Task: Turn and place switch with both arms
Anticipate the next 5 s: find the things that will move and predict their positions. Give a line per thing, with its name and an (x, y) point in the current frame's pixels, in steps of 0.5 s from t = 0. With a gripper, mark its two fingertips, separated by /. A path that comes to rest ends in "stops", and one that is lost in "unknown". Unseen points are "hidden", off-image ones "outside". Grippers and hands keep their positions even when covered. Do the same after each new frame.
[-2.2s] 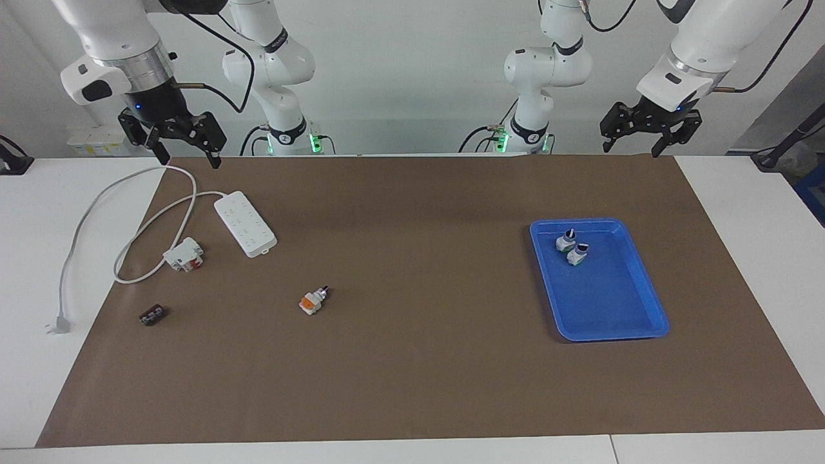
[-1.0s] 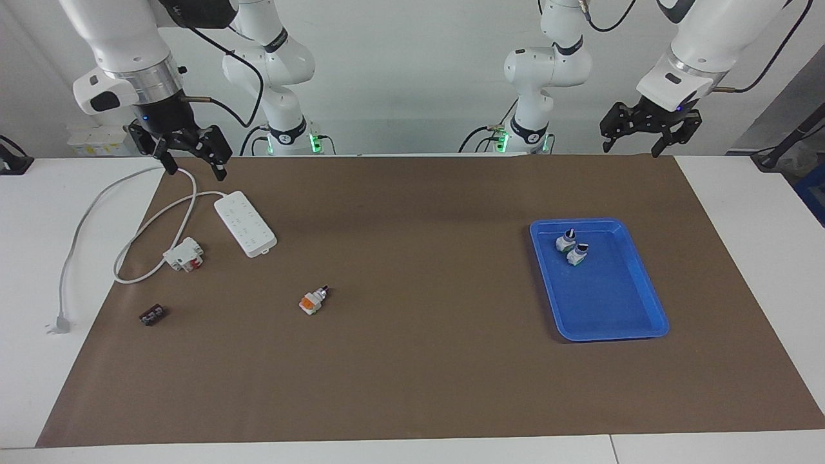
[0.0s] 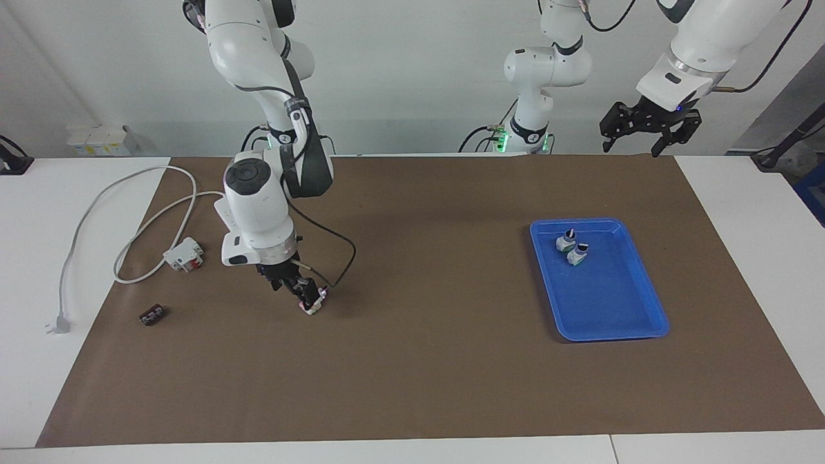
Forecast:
white and orange rotary switch: (313, 300) (313, 300) (316, 299) (339, 285) (395, 252) (441, 222) (467, 203) (476, 198) stops
robot's left gripper: (609, 149)/(654, 153) (609, 149)/(654, 153) (609, 149)/(654, 153) (609, 149)/(654, 153) (609, 149)/(654, 153) (609, 148)/(654, 152) (602, 147)/(647, 151) (578, 156)/(618, 158) (545, 167)/(570, 165) (508, 197)/(529, 187) (487, 193)/(495, 190)
robot's right gripper: (281, 291)/(309, 309) (294, 295)/(322, 311) (304, 300)/(319, 310) (325, 291)/(332, 302) (387, 254)/(389, 268) (439, 219)/(439, 236) (464, 202)/(466, 218) (473, 198)/(474, 214) stops

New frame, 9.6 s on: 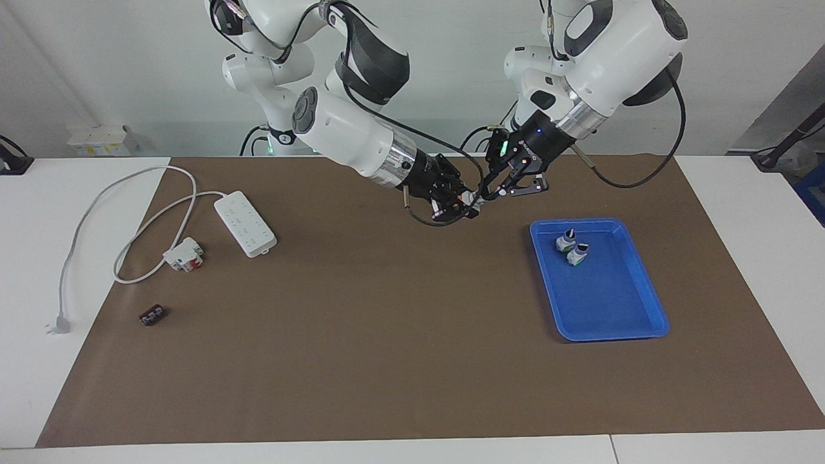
white and orange rotary switch: (474, 198) (480, 205) (489, 211) (530, 230) (577, 255) (597, 270) (597, 271) (591, 267) stops
robot's left gripper: (484, 188)/(491, 198) (485, 186)/(492, 196) (495, 193)/(503, 202) (531, 210)/(539, 218) (584, 241)/(594, 247) (602, 257)/(611, 263) (598, 259)/(606, 266) (588, 237)/(614, 261) (579, 233)/(615, 245) (598, 196)/(640, 200) (625, 169)/(671, 172)
robot's right gripper: (473, 198)/(475, 214) (473, 197)/(475, 213) (460, 172)/(469, 203) (421, 182)/(443, 201) (329, 222)/(364, 232) (207, 207)/(251, 210) (155, 167)/(202, 170) (161, 156)/(206, 159) (167, 156)/(212, 159) (175, 156)/(221, 158) (175, 156)/(222, 158)

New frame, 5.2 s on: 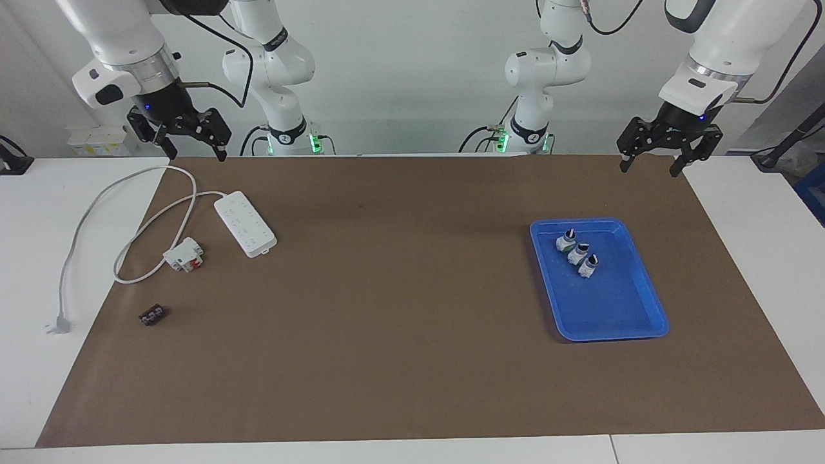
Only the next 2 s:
robot's left gripper: (627, 170)/(673, 174) (625, 164)/(671, 169) (628, 163)/(674, 167) (627, 160)/(672, 164) (623, 152)/(669, 157)

